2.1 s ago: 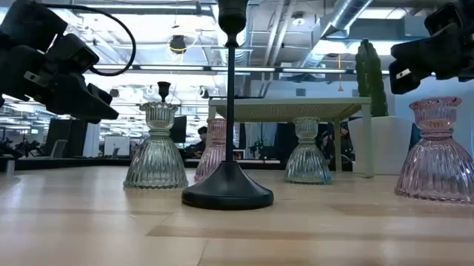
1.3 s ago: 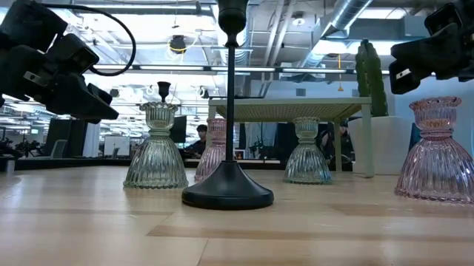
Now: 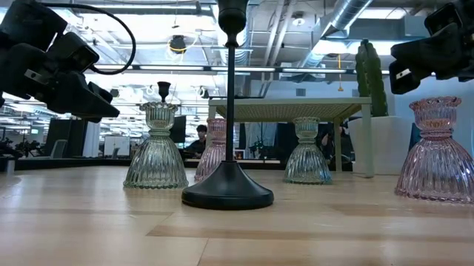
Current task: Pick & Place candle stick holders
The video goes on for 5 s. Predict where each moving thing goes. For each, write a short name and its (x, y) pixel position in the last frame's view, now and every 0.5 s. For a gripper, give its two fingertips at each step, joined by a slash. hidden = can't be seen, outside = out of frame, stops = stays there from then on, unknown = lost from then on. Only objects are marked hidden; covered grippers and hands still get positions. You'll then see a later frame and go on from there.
robot's left gripper: (120, 118)/(120, 118) (121, 116)/(120, 116) (121, 116)/(121, 116) (127, 104)/(127, 104) (141, 97)/(141, 97) (143, 97)/(143, 97) (155, 93)/(155, 93) (152, 106)/(158, 108) (151, 119)/(161, 119) (167, 120)/(176, 119) (172, 118)/(173, 118)
robot's right gripper: (391, 52)/(391, 52) (391, 51)/(391, 51) (391, 51)/(391, 51) (391, 52)/(391, 52) (375, 59)/(375, 59) (369, 61)/(369, 61) (368, 55)/(368, 55) stops

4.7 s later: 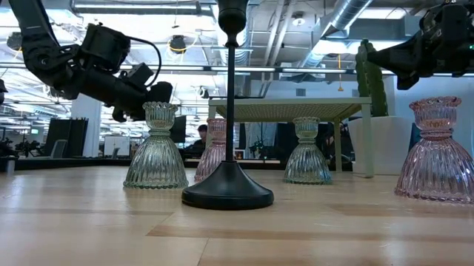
black metal candlestick holder: (163, 129) (163, 129) (189, 97) (229, 51) (267, 65) (278, 70) (285, 73) stops
robot's left gripper: (170, 119)/(174, 118) (173, 118)/(174, 118) (199, 97)/(200, 97) (235, 39)/(235, 38) (275, 54)/(275, 54) (290, 66)/(290, 65) (287, 64)/(290, 63) (284, 66)/(290, 63) (264, 63)/(270, 59) (218, 55)/(219, 53) (172, 70)/(172, 70)
robot's right gripper: (367, 57)/(367, 57) (367, 57)/(367, 57) (367, 58)/(367, 58) (367, 60)/(367, 60) (367, 62)/(367, 62) (367, 64)/(367, 64) (367, 64)/(367, 64) (367, 67)/(367, 67) (367, 69)/(367, 69) (367, 68)/(367, 68) (367, 65)/(367, 65)

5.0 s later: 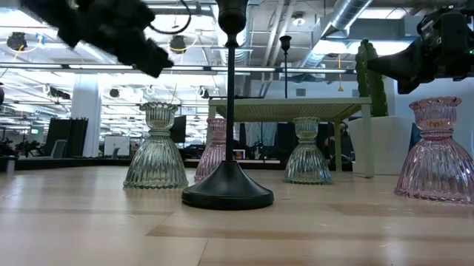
pale green glass candle holder: (157, 146) (157, 146) (157, 146) (157, 146) (157, 146) (159, 146) (163, 146) (162, 142) (162, 138) (172, 124) (199, 94)
robot's left gripper: (172, 70)/(172, 70) (140, 96)/(139, 96) (134, 122)/(134, 122) (139, 133)/(134, 132) (149, 135)/(117, 133) (184, 142)/(149, 139) (194, 132)/(157, 125) (196, 132)/(174, 126) (195, 131)/(181, 123) (192, 106)/(185, 100) (196, 60)/(195, 53)

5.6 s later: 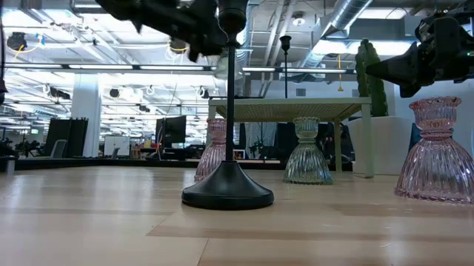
pale green glass candle holder: (230, 58) (244, 81) (245, 89) (246, 91) (246, 93) stops
robot's left gripper: (236, 53)/(240, 49) (250, 77)/(255, 74) (249, 84)/(254, 81) (250, 90)/(255, 87) (251, 95)/(257, 92) (249, 95)/(259, 90) (236, 79)/(244, 74) (201, 64)/(199, 54) (176, 68)/(169, 60) (168, 45)/(160, 41) (168, 47)/(161, 44)

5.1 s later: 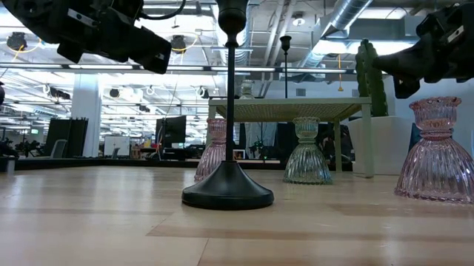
pink glass candle holder: (437, 150) (437, 150) (437, 150) (437, 150) (437, 150) (437, 150) (437, 150) (436, 149) (443, 140) (439, 124) (389, 85)
robot's right gripper: (373, 62)/(373, 62) (378, 63)/(378, 63) (438, 87)/(438, 87) (456, 137)/(456, 137) (466, 131)/(441, 139) (465, 117)/(423, 134) (461, 118)/(413, 144) (458, 123)/(398, 154) (432, 124)/(401, 143) (410, 109)/(395, 121) (369, 72)/(361, 83)

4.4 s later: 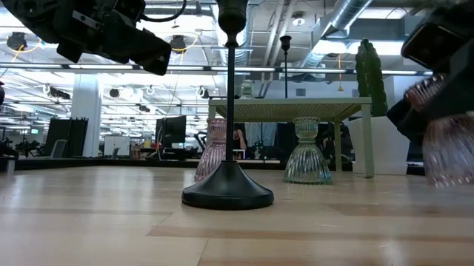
pink glass candle holder: (449, 132) (399, 93) (349, 55) (325, 51) (317, 72) (314, 85) (318, 88) (319, 92) (319, 92) (314, 91) (312, 91)
robot's right gripper: (418, 114)/(401, 126) (377, 86)/(369, 97) (322, 32)/(323, 39) (305, 61)/(310, 63) (302, 91)/(308, 92) (304, 96)/(310, 97) (308, 99)/(316, 99) (305, 102)/(318, 100) (305, 103)/(319, 100) (299, 87)/(312, 84) (306, 87)/(317, 84)

